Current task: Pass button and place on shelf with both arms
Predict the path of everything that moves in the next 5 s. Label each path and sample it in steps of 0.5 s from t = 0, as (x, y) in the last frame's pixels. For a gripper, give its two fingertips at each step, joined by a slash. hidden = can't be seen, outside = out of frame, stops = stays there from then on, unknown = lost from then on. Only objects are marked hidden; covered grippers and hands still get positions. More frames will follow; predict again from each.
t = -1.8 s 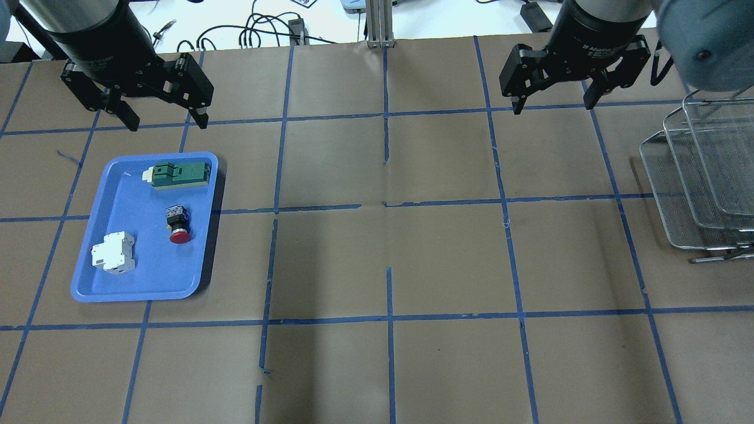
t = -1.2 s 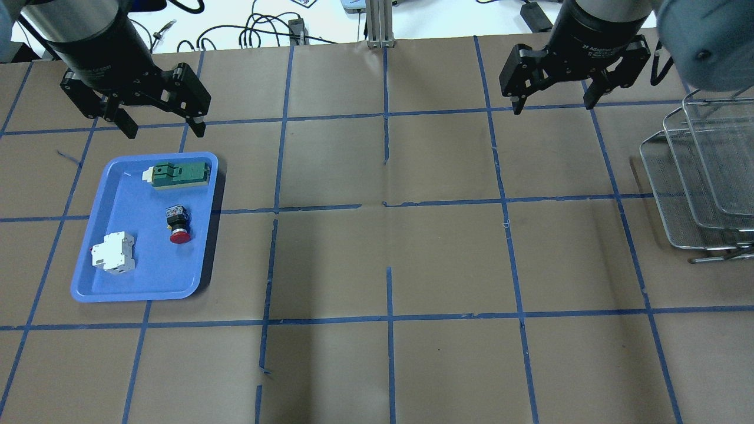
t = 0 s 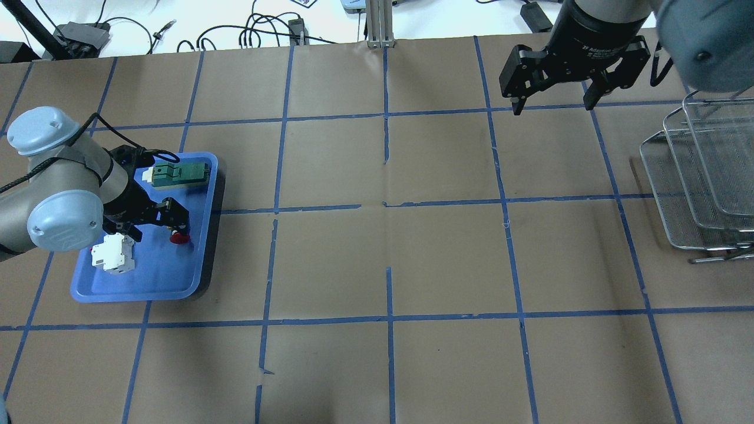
red push button: (178, 224) (178, 224) (179, 224) (178, 223) (178, 200) (223, 168) (293, 141) (352, 121) (394, 118) (410, 126) (411, 125)
robot's left gripper: (143, 238)/(184, 232) (149, 234)/(190, 224) (160, 238)/(194, 229) (174, 237)/(188, 233) (168, 219)/(182, 217) (215, 188)/(227, 181) (320, 154)/(326, 140) (388, 125)/(388, 106) (414, 139)/(414, 121) (425, 144)/(425, 126) (426, 143)/(426, 125)
robot's right gripper: (519, 109)/(585, 105) (519, 109)/(585, 105) (519, 109)/(585, 105) (519, 109)/(585, 105) (519, 109)/(584, 105) (519, 108)/(585, 104) (526, 100)/(592, 98) (523, 80)/(582, 95) (480, 48)/(522, 94) (451, 46)/(490, 99) (396, 87)/(439, 133)

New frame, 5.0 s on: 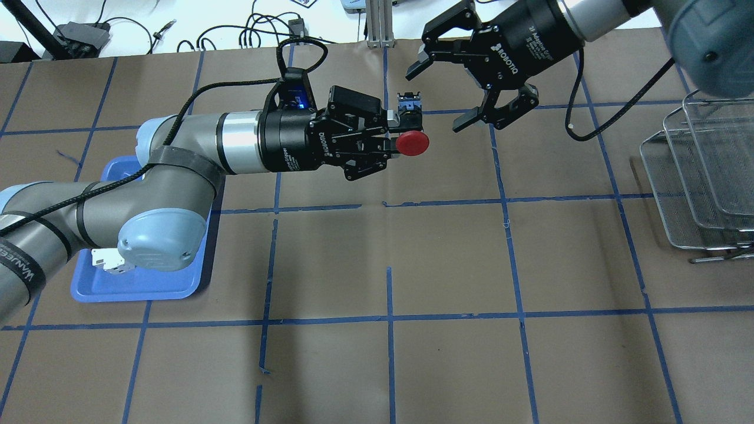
red push button: (411, 125) (411, 125) (411, 125) (408, 123) (406, 122) (406, 122) (407, 122) (411, 119) (419, 113) (433, 104) (508, 89)
robot's left gripper: (426, 143)/(426, 125) (426, 143)/(426, 125) (425, 143)/(425, 125) (422, 141)/(422, 123) (422, 141)/(422, 122) (422, 141)/(422, 122) (422, 141)/(422, 122) (422, 141)/(422, 122) (412, 151)/(410, 105) (355, 135)/(352, 84) (269, 135)/(291, 97)
robot's right gripper: (396, 87)/(440, 133) (371, 97)/(416, 140) (379, 108)/(419, 145) (381, 116)/(420, 152) (379, 116)/(414, 149) (380, 110)/(410, 138) (382, 111)/(407, 135) (383, 111)/(406, 133) (391, 114)/(405, 127) (416, 98)/(429, 112) (521, 81)/(537, 88)

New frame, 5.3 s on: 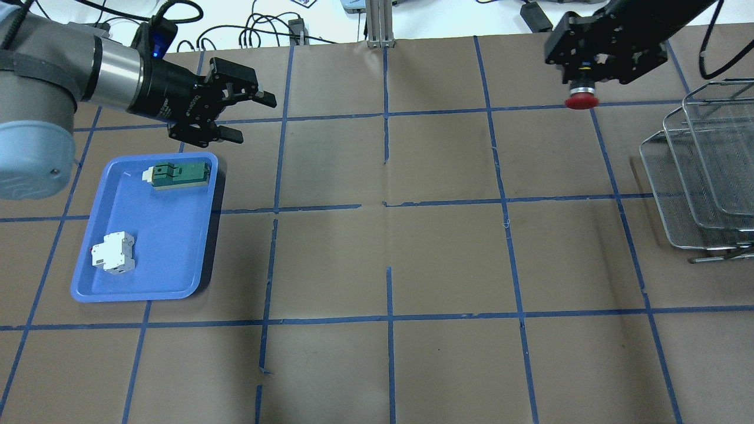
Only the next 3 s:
red push button: (582, 87) (734, 123) (750, 143) (750, 157) hidden (753, 144) (753, 144)
robot's left gripper: (223, 139)/(261, 109) (157, 143)/(220, 135) (154, 158)/(218, 155) (143, 151)/(205, 143) stops
robot's right gripper: (600, 87)/(616, 88) (716, 120)/(725, 118) (741, 149)/(751, 147) (741, 148)/outside (736, 121)/outside (646, 113)/(717, 110) (555, 110)/(624, 113)

